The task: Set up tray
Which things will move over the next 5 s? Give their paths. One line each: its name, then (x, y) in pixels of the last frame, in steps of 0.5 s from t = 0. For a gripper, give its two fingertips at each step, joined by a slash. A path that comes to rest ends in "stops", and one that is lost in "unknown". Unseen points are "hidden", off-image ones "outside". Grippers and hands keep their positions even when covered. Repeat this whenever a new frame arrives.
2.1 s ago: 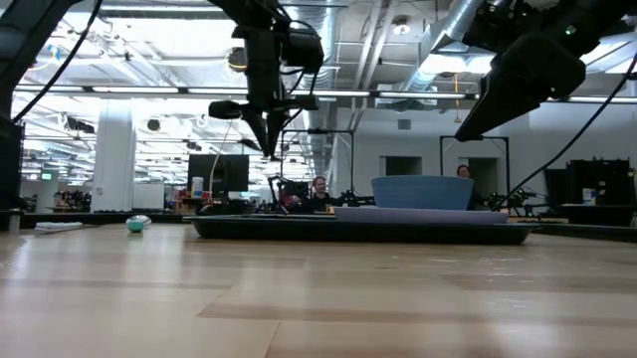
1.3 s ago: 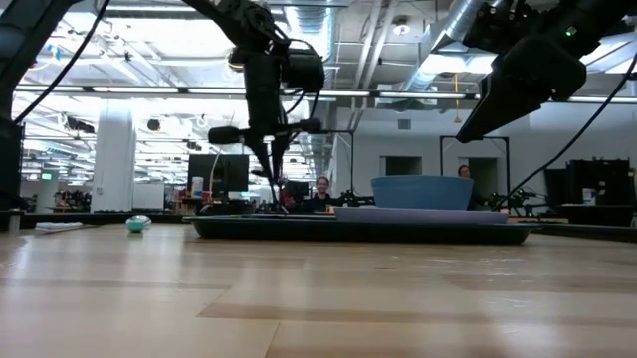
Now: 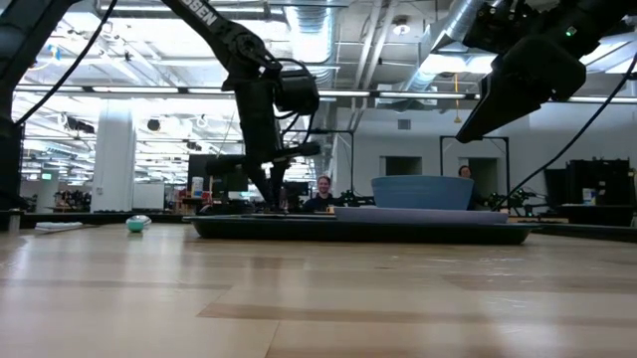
robot's left gripper: (276, 209)/(277, 209) (274, 215)/(275, 215) (276, 215)/(279, 214) (276, 212)/(279, 211) (223, 134)/(226, 133) (173, 140)/(176, 141) (154, 197)/(157, 198) (150, 202)/(151, 202) (170, 204)/(171, 204) (188, 204)/(189, 204) (179, 204)/(180, 204)
robot's right gripper: (461, 142)/(459, 141) (461, 142)/(459, 141) (461, 142)/(459, 141) (461, 142)/(459, 141) (461, 142)/(459, 141) (457, 138)/(455, 138) (457, 138)/(455, 138) (457, 138)/(455, 138) (457, 138)/(455, 138) (426, 132)/(431, 134) (461, 115)/(464, 116)

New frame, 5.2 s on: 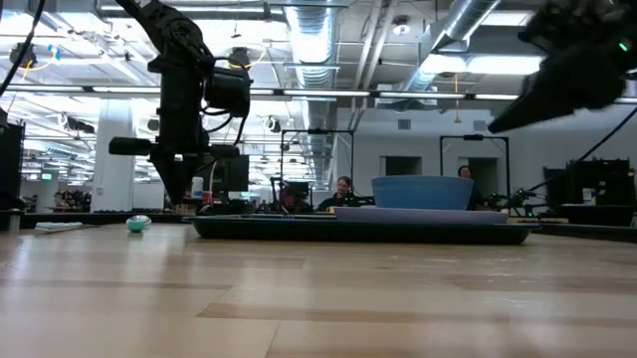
robot's left gripper: (178, 204)/(179, 204) (179, 204)/(180, 204) (179, 204)/(180, 204) (182, 203)/(183, 203) (193, 197)/(193, 197) (191, 189)/(191, 189) (215, 184)/(216, 183) (226, 189)/(226, 189) (210, 198)/(217, 195) (164, 207)/(177, 205) (151, 205)/(163, 204)
robot's right gripper: (488, 130)/(486, 129) (517, 140)/(509, 143) (506, 148)/(501, 150) stops

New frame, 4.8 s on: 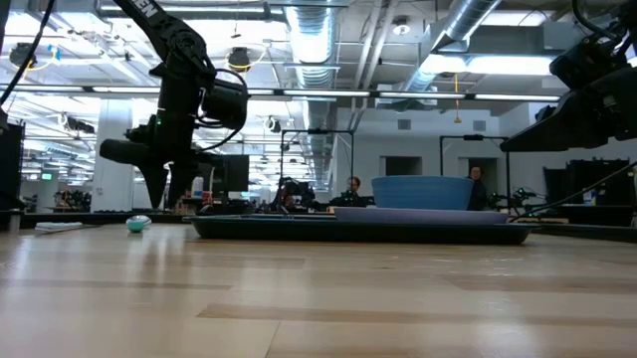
teal-handled spoon: (137, 223) (137, 223) (138, 223) (139, 223) (140, 224) (145, 224) (149, 223) (160, 220) (184, 207) (206, 189) (236, 179)
black tray: (361, 229) (361, 229) (361, 229) (361, 229) (361, 229) (361, 229) (361, 229) (361, 229) (370, 229) (375, 229) (375, 229)
robot's left gripper: (157, 207)/(170, 206) (138, 203)/(151, 203) (128, 214)/(141, 214) (128, 215)/(141, 215) (133, 229)/(147, 228) (134, 230)/(147, 229) (140, 230)/(143, 230) (154, 227)/(155, 227) (182, 204)/(183, 204) (193, 181)/(193, 181) (228, 165)/(228, 165)

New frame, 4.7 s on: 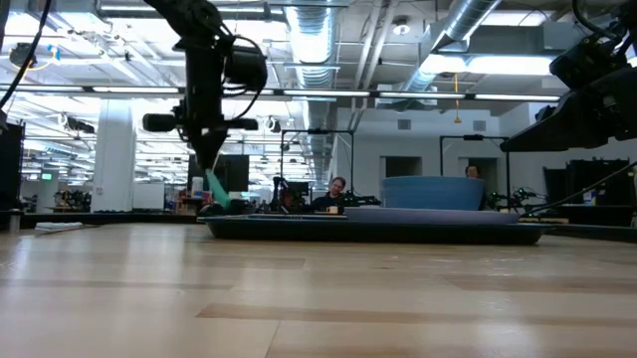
teal-handled spoon: (213, 181) (252, 177) (249, 185) (273, 193) (275, 199) (274, 202) (277, 210) (279, 219) stops
robot's left gripper: (207, 172)/(207, 172) (246, 172)/(246, 172) (240, 177)/(240, 177) (276, 184)/(276, 184) (277, 186)/(277, 186) (278, 193)/(278, 193) (278, 193)/(279, 193) (271, 194)/(276, 193) (201, 181)/(206, 183) (180, 158)/(186, 161) (184, 112)/(190, 113)

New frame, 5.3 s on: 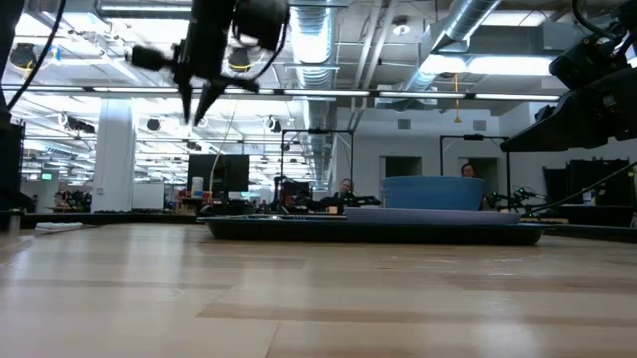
white-handled utensil: (62, 226) (62, 226) (62, 226) (62, 226) (62, 226) (62, 226) (62, 226) (62, 226) (62, 226) (82, 225) (119, 222)
robot's left gripper: (183, 123)/(189, 124) (71, 152)/(76, 154) (80, 183)/(84, 184) (89, 191)/(93, 191) (88, 195)/(91, 196) (81, 209)/(97, 213) (67, 218)/(95, 223) (70, 229)/(97, 232) (70, 230)/(98, 233) (89, 233)/(96, 233) (101, 228)/(104, 228)

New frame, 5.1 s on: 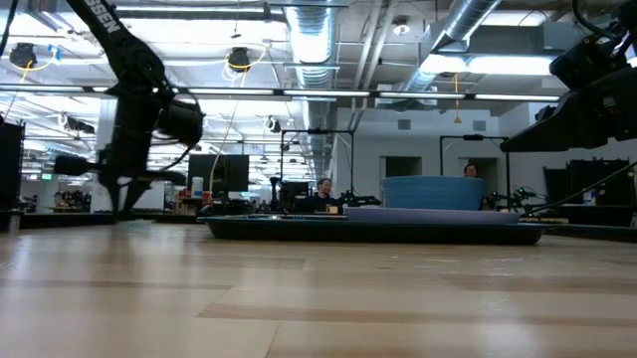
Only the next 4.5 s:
white-handled utensil: (127, 222) (161, 216) (180, 222) (182, 227) stops
robot's left gripper: (116, 223)/(117, 223) (149, 207)/(149, 207) (173, 179)/(173, 179) (177, 173)/(178, 173) (166, 198)/(177, 197) (163, 207)/(179, 204) (189, 206)/(203, 201) (207, 198)/(216, 190) (189, 205)/(199, 204) (154, 191)/(168, 194)

